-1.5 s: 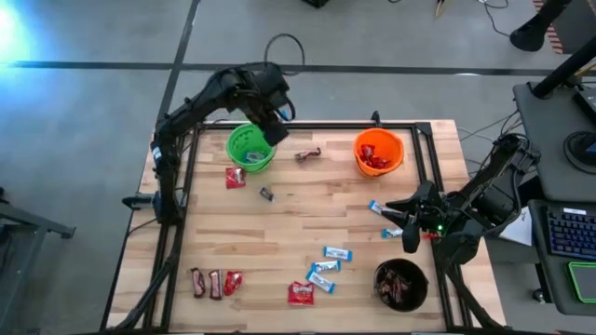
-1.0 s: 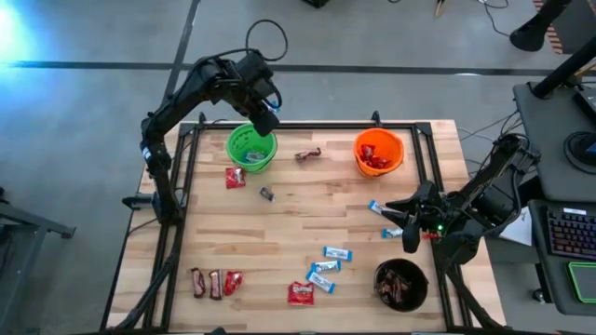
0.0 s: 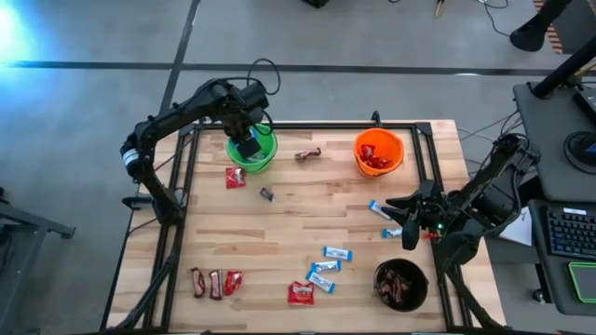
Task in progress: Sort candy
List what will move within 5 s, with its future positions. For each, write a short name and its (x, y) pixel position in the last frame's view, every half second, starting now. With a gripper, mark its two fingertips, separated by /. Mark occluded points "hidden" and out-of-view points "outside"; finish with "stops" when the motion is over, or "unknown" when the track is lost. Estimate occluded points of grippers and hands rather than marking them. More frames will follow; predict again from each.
blue and white candy bar: (253, 136) hidden hidden hidden (251, 154) hidden hidden hidden hidden hidden (255, 154)
robot's left gripper: (242, 139)/(242, 139) (245, 134)/(245, 135) (244, 131)/(248, 137) (259, 138)/(262, 146) (271, 152)/(272, 160) (274, 159)/(274, 167) (274, 159)/(274, 168) (274, 159)/(274, 168) (274, 159)/(274, 168) (281, 162)/(282, 169) (281, 162)/(283, 169)
robot's right gripper: (382, 208)/(385, 202) (382, 208)/(385, 202) (382, 209)/(385, 202) (378, 191)/(382, 185) (377, 175)/(383, 170) (383, 177)/(390, 174) (389, 193)/(395, 191) (387, 204)/(394, 202) (388, 209)/(396, 202) (385, 208)/(391, 199) (383, 210)/(388, 201)

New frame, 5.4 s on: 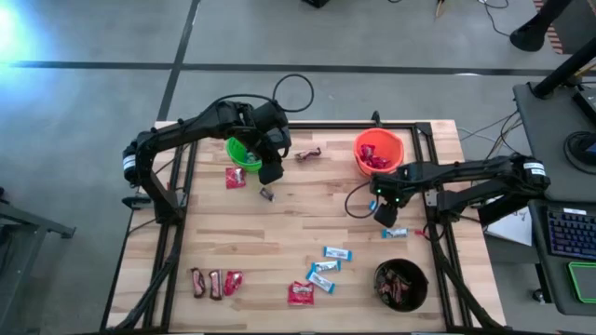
blue and white candy bar: (381, 210) (381, 210) (381, 210) (381, 210) (381, 210) (375, 206) (368, 202) (357, 192) (344, 176) stops
robot's left gripper: (281, 163)/(283, 170) (281, 163)/(283, 170) (282, 163)/(283, 170) (282, 163)/(283, 170) (282, 163)/(283, 170) (282, 163)/(283, 170) (281, 162)/(283, 169) (290, 156)/(291, 164) (313, 156)/(314, 163) (332, 167)/(332, 173) (336, 166)/(336, 172)
robot's right gripper: (383, 213)/(388, 204) (382, 215)/(388, 207) (382, 215)/(387, 207) (381, 215)/(387, 208) (383, 216)/(389, 209) (386, 213)/(386, 213) (378, 212)/(378, 212) (358, 198)/(359, 198) (349, 179)/(349, 179) stops

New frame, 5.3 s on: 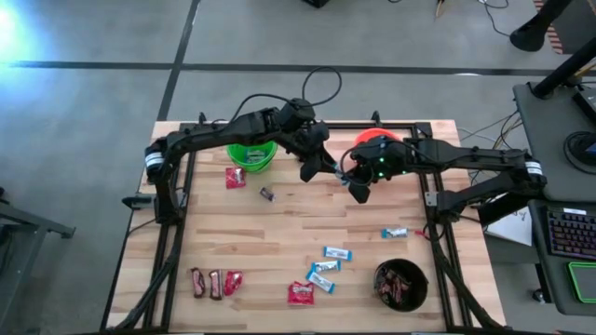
blue and white candy bar: (342, 175) (338, 173) (335, 171) (334, 171) (334, 171) (320, 168) (292, 152) hidden hidden hidden hidden
robot's left gripper: (336, 165)/(336, 172) (334, 167)/(335, 173) (334, 168)/(335, 173) (334, 170)/(334, 171) (334, 171)/(334, 171) (321, 168)/(321, 169) (294, 150)/(294, 150) (264, 137)/(264, 137) (252, 135)/(252, 135) (243, 139)/(244, 144) (269, 145)/(271, 152)
robot's right gripper: (343, 177)/(343, 177) (341, 174)/(341, 174) (338, 175)/(338, 175) (338, 174)/(338, 174) (339, 175)/(339, 174) (338, 178)/(340, 172) (346, 181)/(348, 176) (350, 180)/(352, 175) (350, 179)/(352, 174) (349, 180)/(353, 173) (347, 189)/(351, 182)

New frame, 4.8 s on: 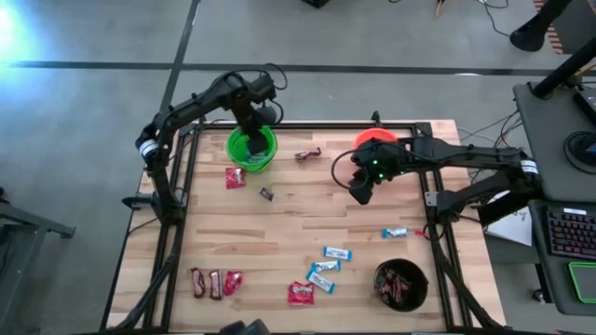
robot's left gripper: (257, 143)/(260, 149) (274, 149)/(276, 157) (280, 146)/(281, 155) (284, 138)/(285, 147) stops
robot's right gripper: (349, 183)/(353, 177) (343, 202)/(348, 193) (342, 226)/(345, 216) (338, 239)/(340, 229) (339, 249)/(340, 239) (340, 259)/(341, 248) (338, 260)/(339, 249) (342, 258)/(343, 248) (343, 258)/(344, 248) (344, 257)/(345, 251) (346, 259)/(346, 256)

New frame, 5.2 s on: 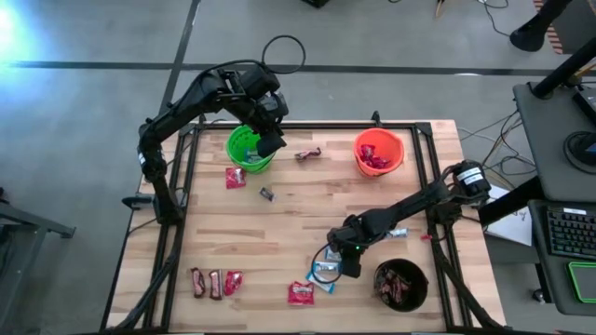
blue and white candy bar: (339, 255) (339, 255) (339, 254) (339, 254) (339, 254) (338, 253) (336, 249) (329, 232) (322, 212) (319, 197) (317, 186)
robot's left gripper: (283, 136)/(285, 145) (283, 136)/(285, 145) (283, 136)/(285, 145) (283, 136)/(285, 145) (283, 136)/(285, 145) (283, 136)/(285, 145) (282, 137)/(284, 146) (286, 146)/(288, 154) (293, 156)/(294, 164) (298, 174)/(299, 182) (304, 178)/(305, 186)
robot's right gripper: (346, 258)/(346, 256) (346, 258)/(346, 255) (346, 258)/(346, 254) (346, 258)/(347, 255) (346, 257)/(346, 257) (346, 256)/(346, 256) (346, 252)/(346, 252) (336, 235)/(336, 235) (325, 207)/(325, 207) (324, 188)/(324, 188) (324, 187)/(324, 187)

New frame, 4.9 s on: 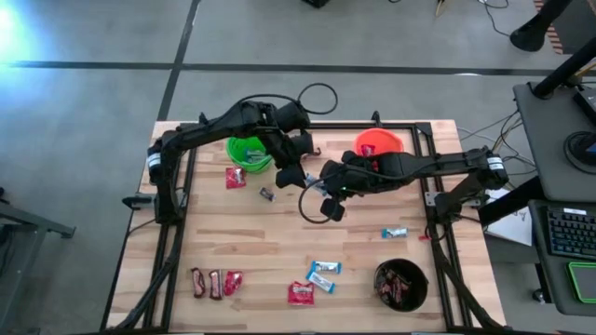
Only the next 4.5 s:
blue and white candy bar: (317, 185) (317, 187) (317, 188) (316, 186) (315, 184) (316, 186) (313, 186) (301, 177) (282, 159) (267, 143)
robot's left gripper: (305, 180)/(305, 187) (304, 177)/(305, 185) (310, 177)/(311, 185) (309, 181)/(309, 188) (308, 182)/(309, 188) (310, 184)/(310, 184) (310, 184)/(310, 185) (300, 176)/(300, 176) (281, 159)/(281, 160) (266, 144)/(266, 145)
robot's right gripper: (324, 187)/(324, 187) (325, 191)/(325, 191) (323, 188)/(323, 188) (323, 186)/(323, 186) (321, 186)/(321, 186) (321, 187)/(321, 187) (320, 188)/(321, 186) (339, 191)/(340, 187) (359, 191)/(360, 187) (357, 192)/(358, 189)

